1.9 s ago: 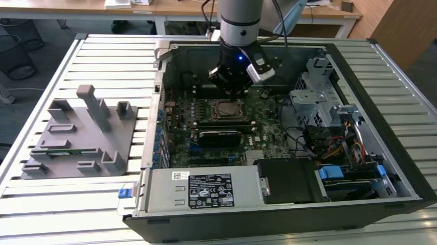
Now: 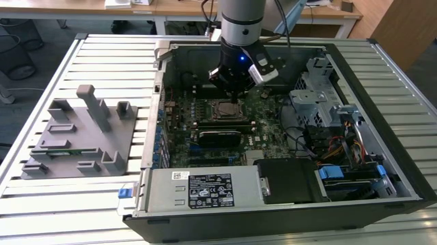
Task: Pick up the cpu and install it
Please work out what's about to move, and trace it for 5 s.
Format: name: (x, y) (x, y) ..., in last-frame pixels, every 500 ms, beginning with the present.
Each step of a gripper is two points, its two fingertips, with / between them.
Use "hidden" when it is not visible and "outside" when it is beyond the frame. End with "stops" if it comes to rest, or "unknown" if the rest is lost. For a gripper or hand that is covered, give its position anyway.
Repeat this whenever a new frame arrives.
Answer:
gripper: (232, 104)/(232, 104) (233, 106)/(232, 106) (233, 110)/(233, 110) (232, 111)/(232, 111) (232, 112)/(232, 112) (232, 113)/(232, 113) (232, 114)/(232, 114) stops

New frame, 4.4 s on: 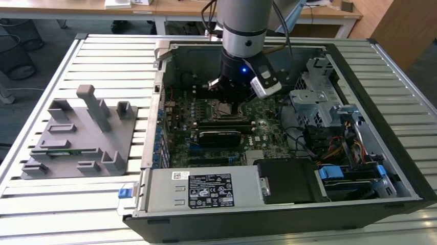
gripper: (232, 115)/(232, 115) (233, 116)/(232, 116) (233, 118)/(233, 118) (233, 117)/(232, 117) (229, 117)/(229, 117) (223, 117)/(222, 117) (221, 119)/(221, 119) (221, 119)/(221, 119) stops

